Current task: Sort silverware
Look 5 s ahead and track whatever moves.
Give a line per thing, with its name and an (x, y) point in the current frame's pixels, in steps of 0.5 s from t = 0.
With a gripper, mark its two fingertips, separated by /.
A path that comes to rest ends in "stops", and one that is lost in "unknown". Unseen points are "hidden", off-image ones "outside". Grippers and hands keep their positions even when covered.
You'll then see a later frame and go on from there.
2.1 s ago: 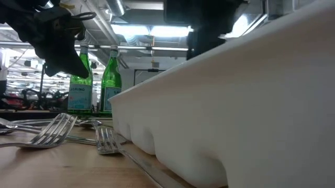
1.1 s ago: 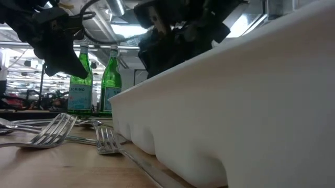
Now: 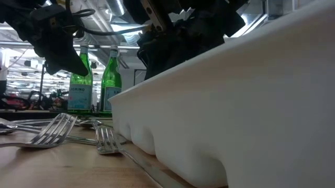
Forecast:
robot's right gripper: (137, 105)/(146, 114) (142, 110)/(150, 118) (138, 110)/(146, 117) (130, 109)/(139, 118) (124, 104)/(133, 113) (143, 118)/(152, 124) (139, 115)/(148, 123) (121, 100)/(131, 110) (124, 105)/(128, 109) (126, 104)/(127, 104) (126, 65)/(126, 65)

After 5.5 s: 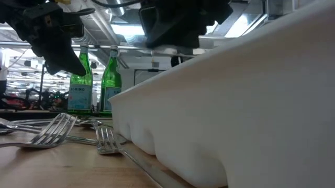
silver table knife: (169, 52) (174, 49) (181, 42) (183, 43) (180, 39) (174, 54) hidden hidden hidden hidden hidden
robot's left gripper: (84, 74)/(84, 73) (85, 73)/(85, 72) (86, 74)/(87, 72) (87, 74)/(87, 72) (88, 73)/(88, 72) (87, 74)/(88, 72) (87, 74)/(88, 72) (87, 74)/(88, 72) (77, 64)/(77, 62) (67, 66)/(68, 65) (57, 82)/(59, 80)
robot's right gripper: (146, 33)/(146, 33) (160, 31)/(160, 31) (171, 28)/(171, 28) (179, 34)/(179, 34) (172, 28)/(172, 28) (176, 49)/(176, 49) (172, 94)/(172, 94) (168, 105)/(165, 106) (153, 77)/(152, 83) outside/(131, 3) outside

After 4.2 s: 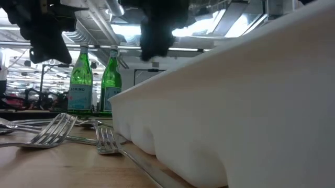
silver spoon: (90, 121) (90, 121) (90, 121) (90, 121) (90, 121) (90, 121) (90, 121) (91, 120) (95, 115) (101, 102) (110, 84)
robot's left gripper: (69, 63)/(70, 62) (65, 70)/(66, 69) (55, 89)/(60, 86) (60, 105)/(68, 103) (59, 119)/(68, 117) (64, 119)/(73, 117) (65, 119)/(74, 117) (67, 125)/(76, 124) (78, 123)/(79, 123) (87, 106)/(87, 106) (97, 69)/(97, 69)
robot's right gripper: (142, 41)/(141, 48) outside outside outside outside stops

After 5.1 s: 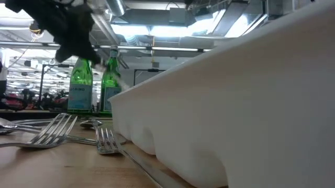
silver spoon: (113, 76) (138, 27) (162, 19) (178, 31) (183, 34) (180, 34) (179, 34) (182, 34) (188, 30) (193, 27) (222, 24)
robot's left gripper: (100, 60)/(100, 60) (122, 2)/(122, 2) outside outside outside (168, 3)/(168, 3) (169, 1)/(169, 1) (169, 2)/(169, 2) outside (177, 0)/outside (158, 23)/(153, 20)
robot's right gripper: outside outside outside outside outside outside outside outside outside/(179, 5) (181, 5)/(181, 5) (218, 10)/(219, 10)

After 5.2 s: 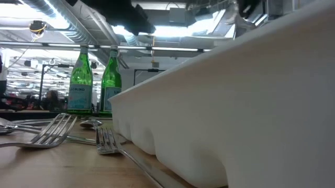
silver spoon: (240, 22) (254, 25) (251, 26) (268, 19) (232, 36) (161, 48) (146, 40) (138, 36) stops
robot's left gripper: (154, 32)/(150, 29) (154, 36)/(152, 32) (154, 36)/(152, 32) (154, 36)/(152, 32) (150, 41)/(148, 35) (133, 53)/(133, 45) (145, 40)/(143, 32) (147, 44)/(144, 28) (146, 37)/(145, 35) stops
robot's right gripper: (245, 8)/(245, 8) (254, 49)/(254, 49) (231, 52)/(232, 52) (265, 56)/(265, 56) (225, 58)/(226, 58) (186, 39)/(187, 39) (173, 24)/(173, 25) (170, 21)/(170, 22) (167, 18)/(167, 18) (166, 17)/(168, 19) (164, 19)/(169, 24)

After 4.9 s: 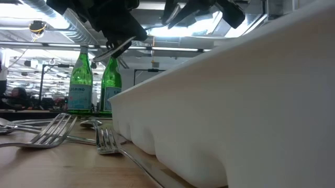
silver spoon: (138, 35) (137, 37) (157, 37) hidden hidden hidden hidden hidden hidden hidden hidden
robot's left gripper: (145, 37)/(145, 37) (142, 41)/(142, 41) (163, 39)/(163, 39) (233, 36)/(234, 36) (236, 103)/(236, 103) (228, 115)/(234, 109) (233, 48)/(236, 42) (169, 35)/(170, 33) (145, 39)/(146, 38) (141, 45)/(143, 44) (142, 46)/(143, 45)
robot's right gripper: (163, 17)/(168, 22) (176, 33)/(183, 38) outside outside outside outside (249, 18)/(249, 18) (217, 58)/(215, 58) (212, 102)/(210, 101) (206, 110)/(205, 109) (210, 119)/(207, 118)

